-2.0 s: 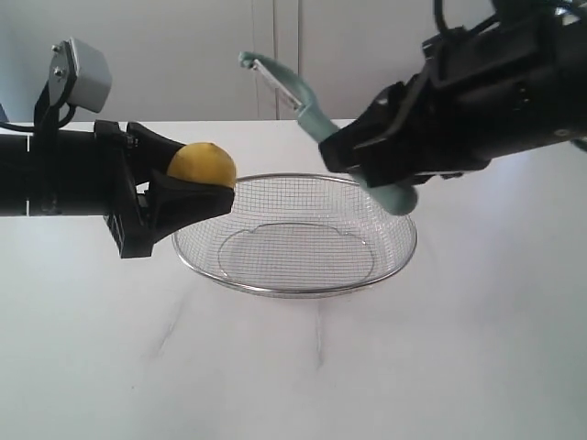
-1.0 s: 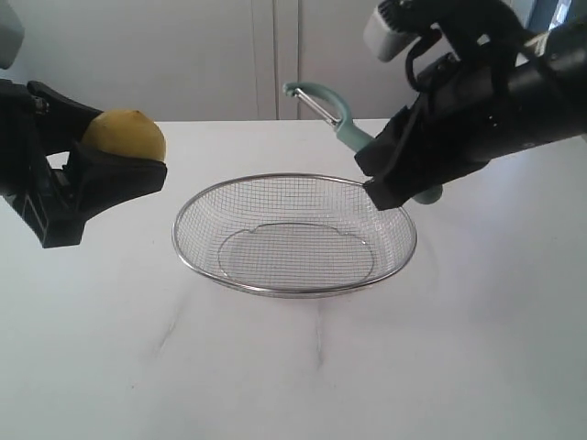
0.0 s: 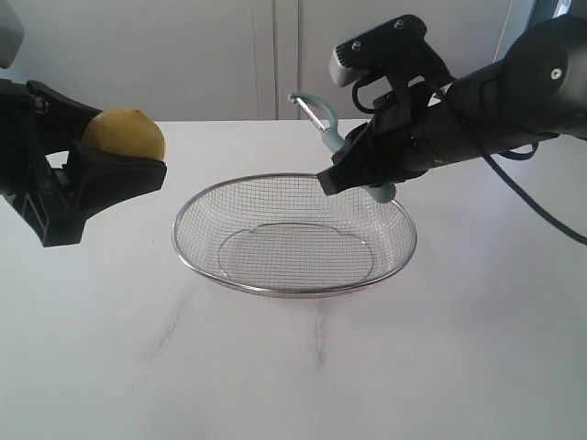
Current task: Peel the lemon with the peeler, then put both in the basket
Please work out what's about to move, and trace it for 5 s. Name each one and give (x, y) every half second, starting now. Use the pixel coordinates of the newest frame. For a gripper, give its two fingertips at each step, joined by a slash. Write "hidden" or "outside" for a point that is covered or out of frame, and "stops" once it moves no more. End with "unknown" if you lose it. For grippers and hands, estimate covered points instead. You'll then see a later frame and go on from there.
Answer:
teal peeler: (338, 147) (339, 152) (329, 148) (321, 147) (326, 175) (331, 203) (332, 219) (324, 237) (297, 257) stops
robot's left gripper: (123, 138)/(163, 173) (123, 138)/(163, 173) (123, 138)/(163, 173) (123, 138)/(163, 173) (121, 135)/(162, 169) (120, 134)/(161, 169) (120, 134)/(161, 169) (120, 134)/(161, 168) (120, 134)/(161, 168) (116, 130)/(158, 163) (115, 128)/(157, 162)
robot's right gripper: (340, 169)/(359, 158) (340, 169)/(359, 160) (334, 180)/(353, 173) (318, 160)/(337, 154) (318, 184)/(335, 177) (331, 224)/(347, 215) (329, 236)/(344, 226) (326, 243)/(349, 229) (350, 208)/(376, 196) (398, 180)/(398, 180) (383, 173)/(383, 173)

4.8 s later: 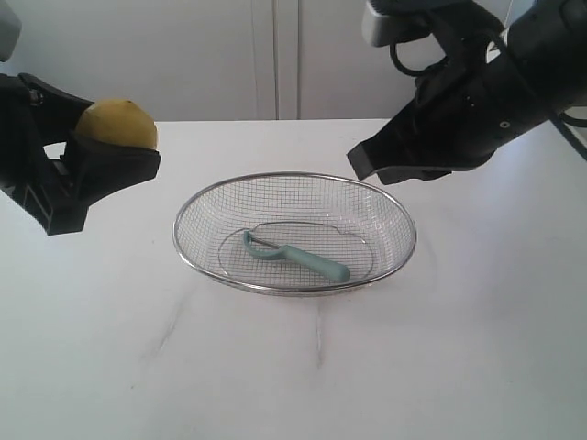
yellow lemon: (116, 136) (123, 142) (130, 148) (174, 160) (223, 181) (238, 196) (237, 209) (234, 236) (251, 232) stops
teal peeler: (297, 257) (297, 257) (297, 257) (297, 257) (297, 257) (297, 257) (297, 257) (309, 255) (322, 253) stops
robot's left gripper: (115, 128)/(157, 162) (119, 133)/(160, 167) (119, 134)/(161, 168) (153, 157)/(192, 173) (218, 187)/(252, 211) (224, 192)/(257, 216) (225, 207)/(257, 232) (223, 220)/(258, 247) (224, 197)/(262, 220) (231, 162)/(233, 163) (150, 162)/(153, 164)
robot's right gripper: (386, 177)/(386, 177) (382, 172)/(382, 172) (381, 168)/(381, 168) stops

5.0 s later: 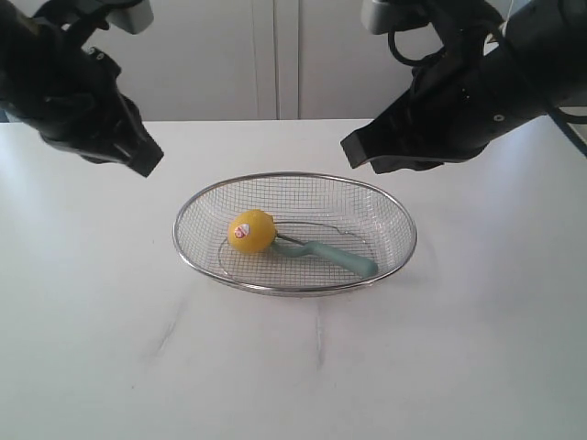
robot's left gripper: (150, 162)/(153, 164) (55, 232)/(59, 234) (28, 217)/(31, 219) outside outside outside outside outside outside stops
robot's right gripper: (379, 166)/(380, 166) (379, 166)/(380, 166) (379, 166)/(380, 166) (379, 166)/(380, 166) (379, 166)/(380, 166) (379, 165)/(379, 165) (378, 161)/(378, 161) (378, 161)/(378, 161) (378, 161)/(378, 161) (378, 161)/(378, 161) outside

